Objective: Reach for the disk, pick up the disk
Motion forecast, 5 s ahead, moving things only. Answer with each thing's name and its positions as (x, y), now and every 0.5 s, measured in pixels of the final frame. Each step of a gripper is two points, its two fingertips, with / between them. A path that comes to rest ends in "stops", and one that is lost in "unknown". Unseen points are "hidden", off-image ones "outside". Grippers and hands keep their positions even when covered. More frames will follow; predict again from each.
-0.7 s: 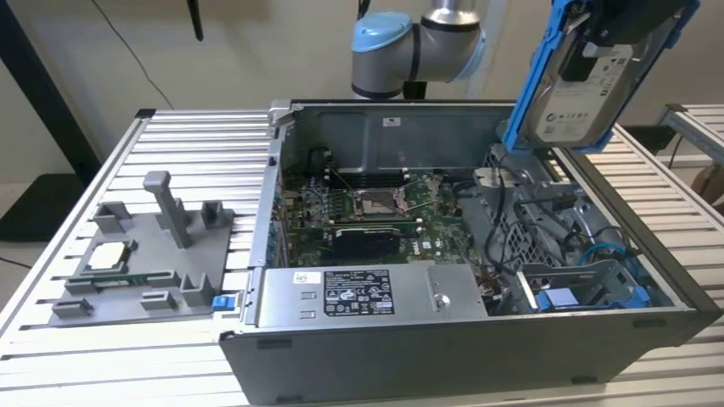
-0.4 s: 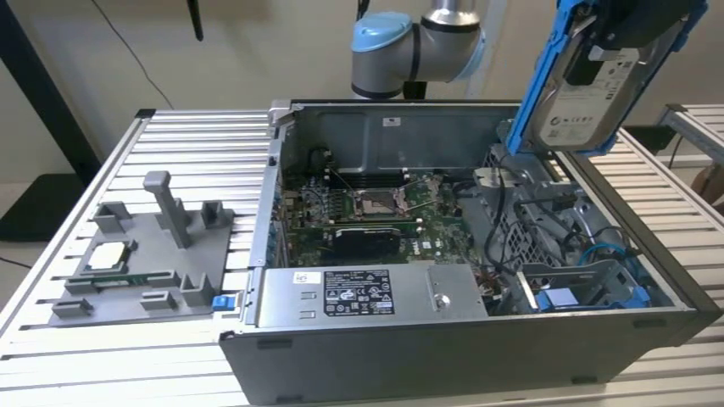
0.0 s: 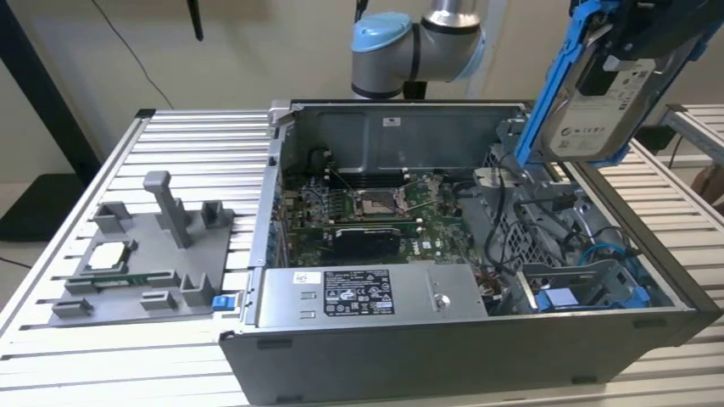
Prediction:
hard disk in blue caddy: (608, 85) (618, 97) (628, 109) (637, 123) (646, 138) (654, 152) (663, 168) (670, 181) (671, 190) (671, 198) (662, 204)
gripper: (603, 99)/(603, 99) (615, 110)/(615, 110) (625, 123)/(625, 123) (633, 136)/(633, 136) (641, 150)/(641, 150) (649, 165)/(649, 165) (657, 179)/(657, 179) (663, 190)/(663, 190) (663, 198)/(663, 198) (663, 206)/(663, 206) (656, 211)/(656, 211)

